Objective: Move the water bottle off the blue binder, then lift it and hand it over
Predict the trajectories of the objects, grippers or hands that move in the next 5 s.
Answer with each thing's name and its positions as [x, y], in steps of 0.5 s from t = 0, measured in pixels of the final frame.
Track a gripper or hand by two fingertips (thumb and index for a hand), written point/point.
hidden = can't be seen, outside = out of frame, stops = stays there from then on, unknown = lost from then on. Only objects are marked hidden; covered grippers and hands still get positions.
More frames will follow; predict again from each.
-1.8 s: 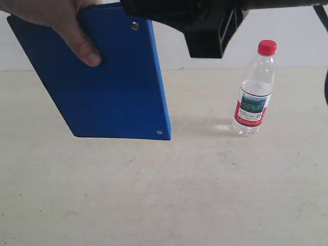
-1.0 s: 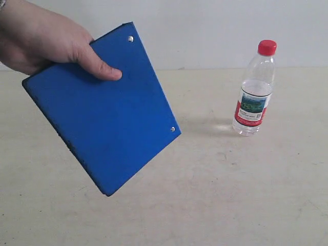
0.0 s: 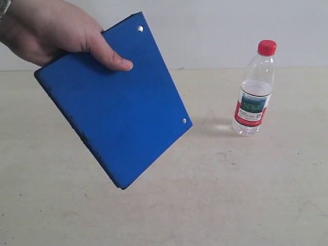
blue binder: [119, 99] [120, 106] [121, 113] [124, 116] [134, 104] [133, 98] [135, 111] [136, 102] [127, 73] [120, 75] [121, 89]
human hand: [130, 66]/[114, 48] [133, 74]/[117, 54] [135, 82]/[120, 59] [139, 86]/[124, 61] [148, 76]/[131, 49] [146, 71]/[129, 45] [150, 83]/[133, 57] [152, 73]/[133, 46] [140, 44]/[120, 19] [131, 44]/[113, 22] [132, 63]/[118, 39]
robot's right gripper: outside outside [324, 180]/[324, 180] outside outside outside outside outside outside outside outside

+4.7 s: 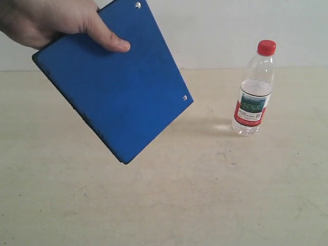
blue binder: [118, 78] [123, 96] [126, 102] [126, 102] [123, 99] [122, 101] [123, 107] [126, 112] [127, 113] [132, 111] [138, 114]
human hand: [128, 47]/[111, 26] [135, 73]/[122, 47] [139, 79]/[125, 52] [138, 78]/[124, 50] [134, 75]/[120, 46] [134, 77]/[120, 49] [135, 83]/[121, 56] [137, 89]/[124, 63] [138, 91]/[126, 66] [143, 89]/[131, 63] [150, 91]/[137, 66]

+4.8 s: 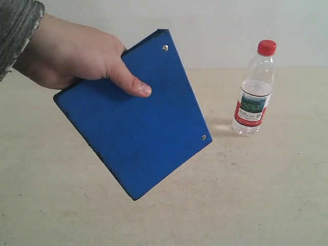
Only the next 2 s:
blue binder: [138, 114] [138, 115] [127, 116] [125, 111] [125, 109]
human hand: [149, 91]/[137, 66] [151, 91]/[138, 66] [141, 94]/[126, 63] [136, 79]/[116, 52] [133, 70]/[110, 45]

